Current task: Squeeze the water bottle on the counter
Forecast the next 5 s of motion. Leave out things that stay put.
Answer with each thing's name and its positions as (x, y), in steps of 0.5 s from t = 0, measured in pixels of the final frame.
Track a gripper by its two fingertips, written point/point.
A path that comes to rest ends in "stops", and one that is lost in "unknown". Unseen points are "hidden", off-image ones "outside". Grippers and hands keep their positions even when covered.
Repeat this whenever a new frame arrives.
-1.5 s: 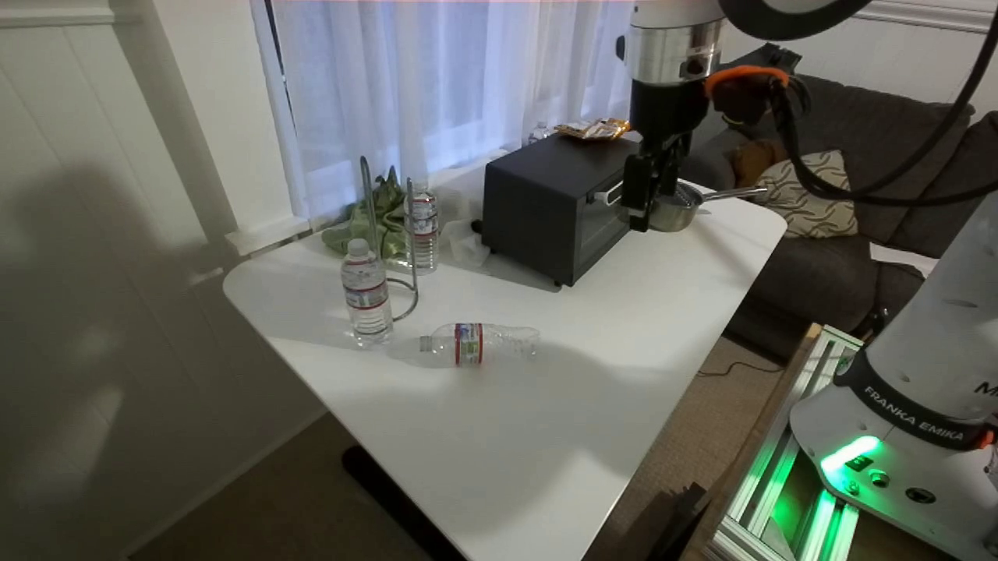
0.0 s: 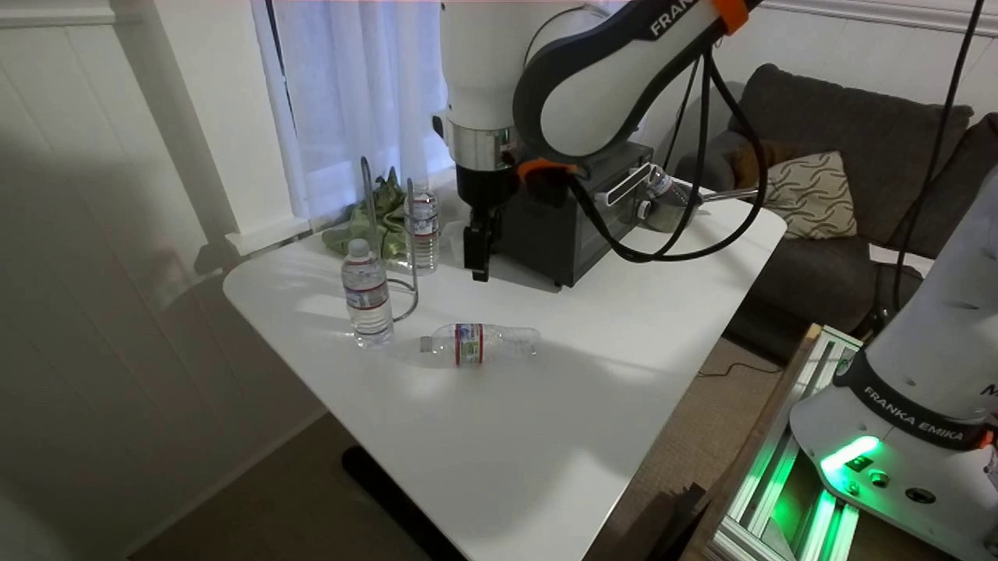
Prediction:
empty clear plastic bottle: (482, 343) (482, 343) (482, 343) (482, 343) (482, 343) (480, 341) (474, 337) (470, 337) (475, 335) (487, 324) (500, 307)
gripper: (493, 237)/(480, 276) (488, 263)/(482, 303) (474, 288)/(471, 328) (464, 301)/(463, 340) (459, 313)/(459, 352) (452, 324)/(452, 357) (447, 336)/(447, 351) (442, 345)/(442, 346) (447, 348)/(448, 350) (457, 339)/(458, 340) (471, 325)/(472, 326)

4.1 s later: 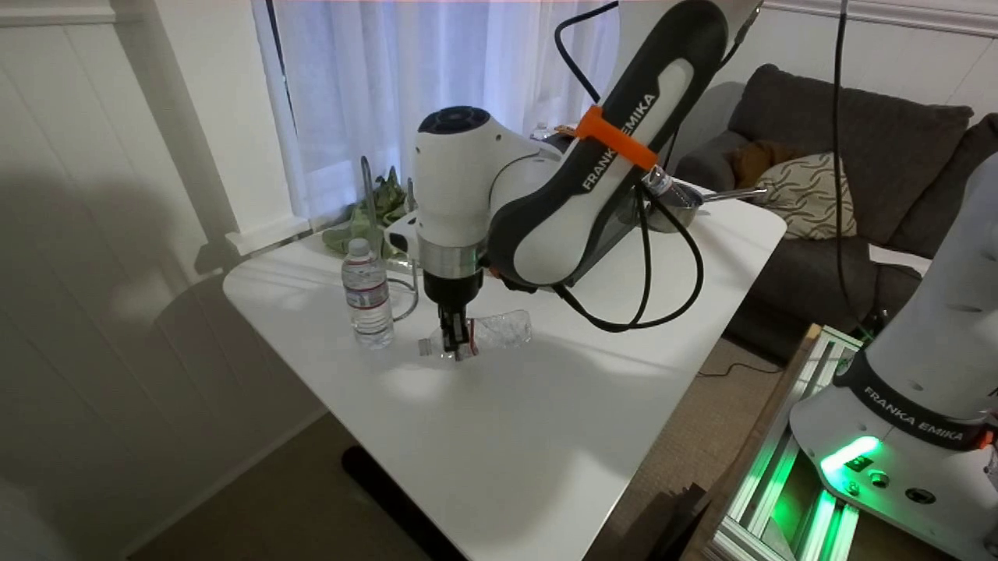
empty clear plastic bottle: (477, 335) (490, 320) (504, 301) (514, 295) (536, 314) (553, 318) (554, 301) (555, 297) (555, 296) (553, 298) (544, 306)
gripper: (449, 346)/(450, 348) (460, 335)/(461, 336) (476, 318)/(477, 320) (482, 304)/(484, 306) (492, 311)/(511, 334) (499, 301)/(533, 339) (498, 277)/(529, 317) (501, 274)/(532, 314) (501, 273)/(532, 313) (501, 273)/(532, 313) (494, 282)/(524, 322)

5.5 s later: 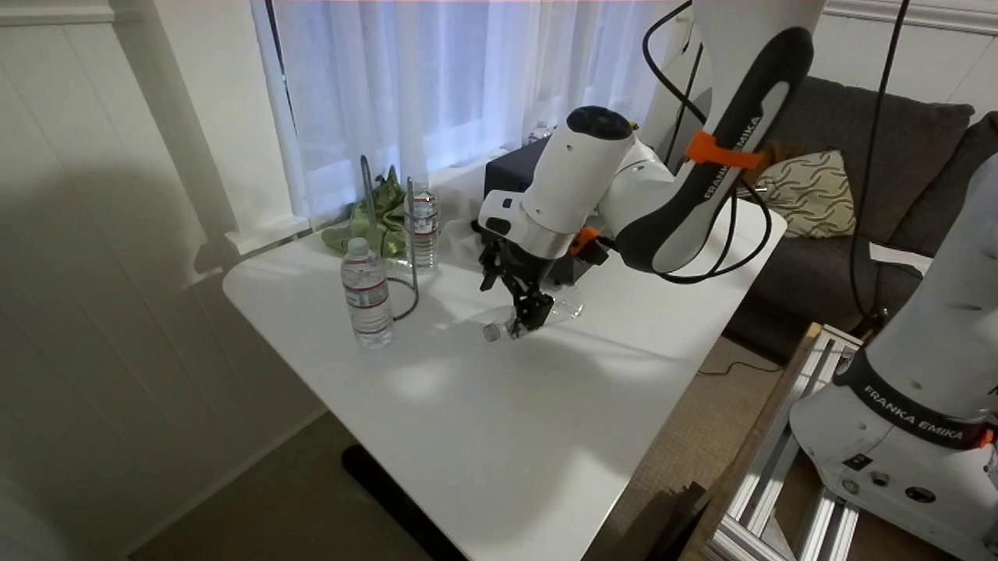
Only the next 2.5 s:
empty clear plastic bottle: (535, 313) (525, 313) (517, 302) (511, 289) (507, 291) (503, 293)
gripper: (485, 292)/(512, 331) (480, 297)/(505, 335) (474, 297)/(498, 335) (474, 289)/(498, 329) (503, 280)/(525, 324) (545, 243)/(561, 289)

